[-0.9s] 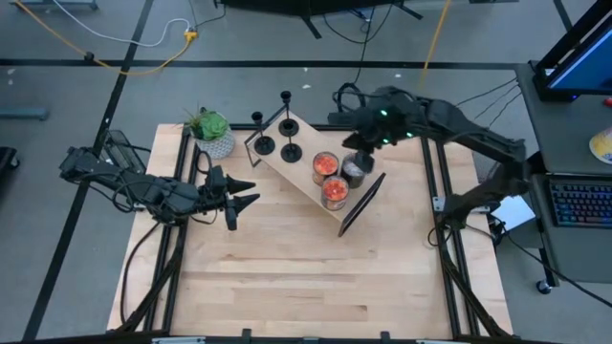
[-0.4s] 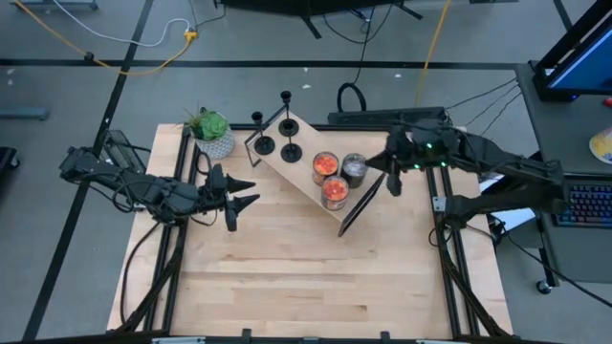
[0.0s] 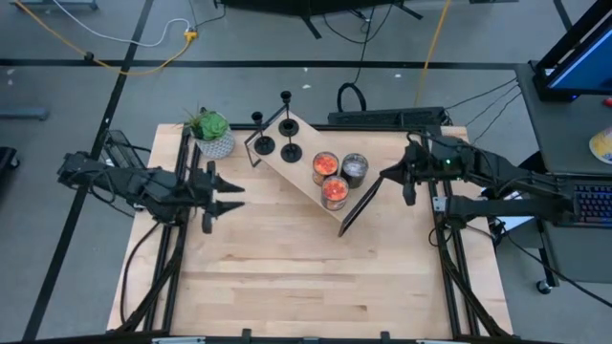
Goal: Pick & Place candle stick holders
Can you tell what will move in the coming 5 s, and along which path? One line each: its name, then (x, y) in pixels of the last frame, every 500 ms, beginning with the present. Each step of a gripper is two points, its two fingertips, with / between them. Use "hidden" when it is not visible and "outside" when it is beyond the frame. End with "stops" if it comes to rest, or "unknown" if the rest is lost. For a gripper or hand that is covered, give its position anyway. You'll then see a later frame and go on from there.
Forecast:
robot's left gripper: (247, 192)/(247, 205) (240, 197)/(239, 209) (240, 204)/(237, 216) (239, 205)/(236, 217) (239, 206)/(237, 218) (239, 205)/(237, 217) (239, 200)/(238, 212) stops
robot's right gripper: (380, 173)/(380, 173) (384, 178)/(384, 177) (381, 183)/(382, 182) (391, 187)/(391, 187) (388, 196)/(388, 196) (382, 198)/(382, 198) (383, 196)/(383, 196) stops

